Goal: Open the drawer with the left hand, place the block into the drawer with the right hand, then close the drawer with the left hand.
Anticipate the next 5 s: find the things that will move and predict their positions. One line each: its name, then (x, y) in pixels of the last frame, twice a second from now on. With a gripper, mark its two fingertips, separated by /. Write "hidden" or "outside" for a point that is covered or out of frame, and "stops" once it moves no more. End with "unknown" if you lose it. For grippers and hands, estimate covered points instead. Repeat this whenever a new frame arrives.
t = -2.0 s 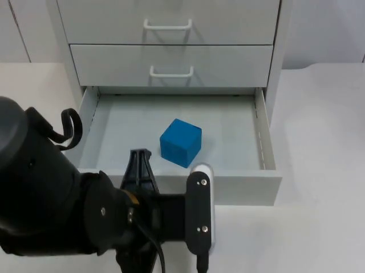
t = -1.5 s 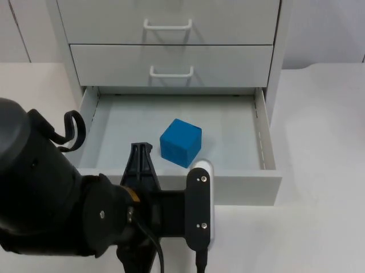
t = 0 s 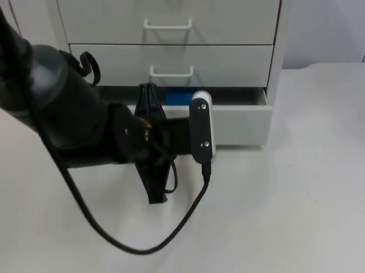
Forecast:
white drawer: (174, 115) (173, 107) stops
robot's left gripper: (174, 147)/(174, 147) (174, 128)/(174, 128) (170, 122)/(170, 122) (161, 121)/(161, 121) (136, 96)/(136, 96) outside outside outside outside outside outside

